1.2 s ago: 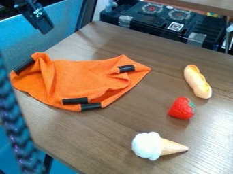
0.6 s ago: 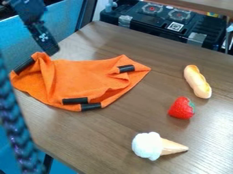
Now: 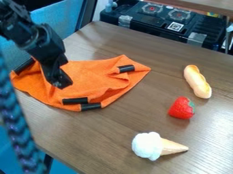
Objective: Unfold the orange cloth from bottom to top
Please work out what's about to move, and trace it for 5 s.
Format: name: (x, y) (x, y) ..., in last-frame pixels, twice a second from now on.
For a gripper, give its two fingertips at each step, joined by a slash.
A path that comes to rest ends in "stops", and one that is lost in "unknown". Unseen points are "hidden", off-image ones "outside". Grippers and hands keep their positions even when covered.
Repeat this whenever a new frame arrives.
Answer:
orange cloth with black tape: (78, 81) (78, 81) (78, 81) (78, 81) (78, 81) (78, 81) (77, 80) (78, 75) (79, 72) (79, 70) (80, 68)
black robot gripper: (58, 87)/(68, 85) (59, 98)/(71, 96) (61, 106)/(74, 102) (64, 108)/(76, 103) (67, 111)/(77, 103) (67, 107)/(75, 96) (67, 91)/(76, 81) (71, 58)/(75, 53) (76, 45)/(76, 42) (81, 37)/(79, 35) (86, 28)/(81, 27)

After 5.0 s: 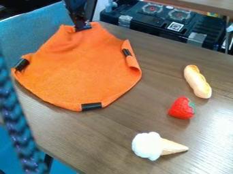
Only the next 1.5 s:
black robot gripper: (86, 28)/(81, 27) (81, 25)/(72, 21) (76, 22)/(64, 17) (71, 22)/(57, 16)

